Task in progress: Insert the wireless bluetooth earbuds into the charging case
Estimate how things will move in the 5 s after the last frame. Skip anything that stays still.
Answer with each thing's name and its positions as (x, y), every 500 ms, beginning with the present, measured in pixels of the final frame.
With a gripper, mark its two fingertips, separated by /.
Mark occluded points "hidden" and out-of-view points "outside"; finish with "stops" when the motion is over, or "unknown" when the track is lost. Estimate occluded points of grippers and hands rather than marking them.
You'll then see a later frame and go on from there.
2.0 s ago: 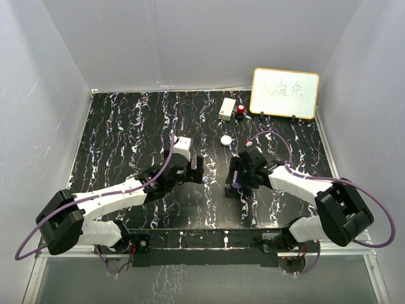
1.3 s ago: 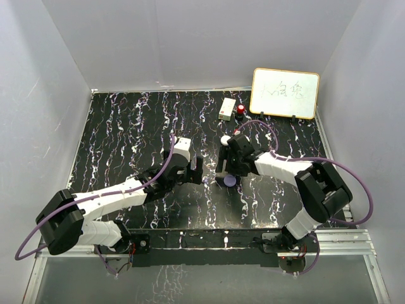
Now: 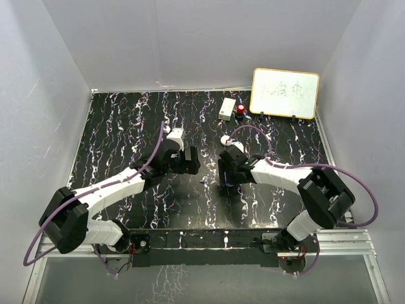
purple charging case: (230, 182) hidden hidden hidden hidden hidden hidden (200, 151) (202, 140) (209, 139) (211, 139)
robot's left gripper: (180, 162)/(200, 165) (182, 163)/(201, 164) (190, 150)/(201, 147) (197, 157)/(204, 153) (199, 157)/(205, 153) (201, 156)/(205, 153) (203, 154)/(204, 153) (200, 151)/(201, 150) (201, 136)/(201, 135) (208, 136)/(209, 135) (210, 136)/(210, 134)
robot's right gripper: (223, 182)/(238, 181) (226, 182)/(237, 180) (210, 167)/(220, 163) (204, 164)/(213, 160) (200, 161)/(209, 156) (198, 159)/(207, 154) (198, 160)/(207, 154) (208, 143)/(223, 138) (216, 144)/(223, 148) (214, 140)/(217, 145) (215, 138)/(216, 142)

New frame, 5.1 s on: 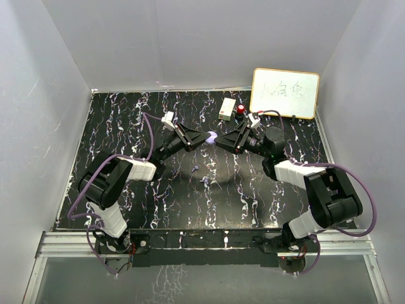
purple charging case: (211, 138) (213, 138) (212, 139) (212, 139) (213, 139) (215, 142) (218, 146) (218, 143) stops
robot's left gripper: (210, 135)/(210, 134) (212, 136)/(212, 134) (211, 137)/(211, 135) (211, 137)/(211, 135) (212, 137)/(212, 135) (207, 144)/(210, 134) (204, 138)/(216, 131) (199, 152)/(215, 146) (197, 151)/(213, 145) (195, 149)/(211, 142) (196, 146)/(212, 139)
robot's right gripper: (215, 139)/(216, 143) (214, 139)/(215, 142) (215, 138)/(216, 141) (215, 138)/(216, 140) (216, 138)/(216, 140) (219, 139)/(220, 141) (220, 145)/(222, 147) (220, 142)/(222, 144) stops

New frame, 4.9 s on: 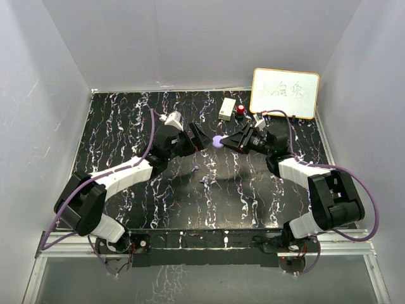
purple charging case: (218, 142) (218, 143) (219, 143) (223, 142) (224, 146) (225, 150) (226, 151) (227, 151) stops
robot's left gripper: (196, 146)/(212, 139) (198, 146)/(213, 139) (200, 148)/(216, 141) (173, 143)/(189, 135) (178, 166)/(195, 163) (179, 169)/(197, 169) (183, 167)/(199, 169) (188, 168)/(201, 171) (188, 168)/(198, 170) (191, 167)/(198, 169) (193, 167)/(196, 168)
robot's right gripper: (221, 141)/(222, 143) (221, 141)/(222, 143) (221, 141)/(222, 143) (224, 140)/(225, 142) (226, 148)/(227, 150) (226, 149)/(227, 150) (227, 149)/(228, 150) (229, 149)/(230, 151) stops

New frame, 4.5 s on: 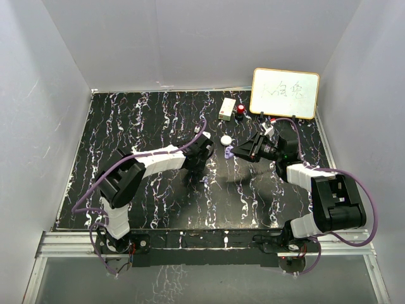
purple charging case: (229, 153) (229, 153) (229, 153) (229, 153) (232, 152) (237, 150) (239, 150) stops
robot's left gripper: (191, 167)/(198, 169) (193, 167)/(196, 168) (195, 163)/(197, 164) (201, 141)/(203, 142) (197, 151)/(209, 155) (200, 147)/(212, 151) (202, 148)/(210, 150) (203, 148)/(209, 150) (205, 149)/(209, 150) (206, 149)/(209, 150) (206, 145)/(209, 146)
robot's right gripper: (231, 150)/(232, 152) (231, 150)/(232, 152) (231, 151)/(232, 153) (231, 151)/(232, 153) (233, 150)/(234, 152) (240, 147)/(241, 149) stops

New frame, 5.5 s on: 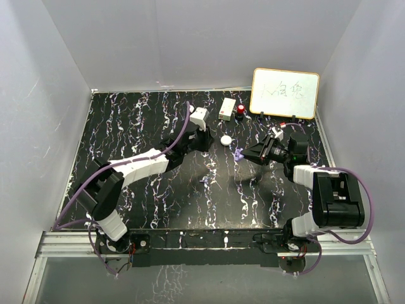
purple charging case: (239, 155) (230, 156) (224, 154) (219, 150) (218, 148) stops
robot's right gripper: (241, 152)/(241, 154) (232, 153)/(233, 155) (226, 150)/(226, 153) (222, 147)/(221, 150) (221, 145)/(220, 148) stops

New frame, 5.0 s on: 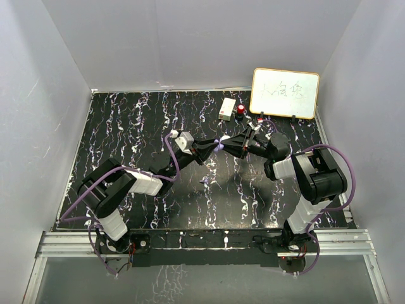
purple charging case: (218, 146) (218, 146) (218, 146) (218, 146) (218, 146) (217, 146) (219, 146) (221, 143) (224, 142) (226, 146) (227, 152)
purple earbud: (216, 141) (217, 142) (217, 143) (216, 143) (216, 144) (215, 143) (217, 144) (219, 141) (223, 139) (225, 143) (226, 149)
robot's left gripper: (217, 140)/(219, 142) (217, 141)/(219, 143) (217, 141)/(219, 144) (214, 138)/(220, 145) (201, 125)/(211, 133) (190, 136)/(202, 142) (186, 146)/(199, 151) (186, 147)/(199, 152) (189, 153)/(201, 158) (194, 161)/(206, 166) (195, 162)/(207, 168)
robot's right gripper: (221, 142)/(220, 145) (221, 142)/(220, 145) (221, 142)/(220, 145) (221, 142)/(220, 145) (220, 143)/(220, 146) (219, 143)/(220, 146) (220, 145)/(221, 147) (222, 141)/(224, 142) (225, 140)/(227, 141) (228, 147)/(230, 148) (229, 150)/(230, 151)

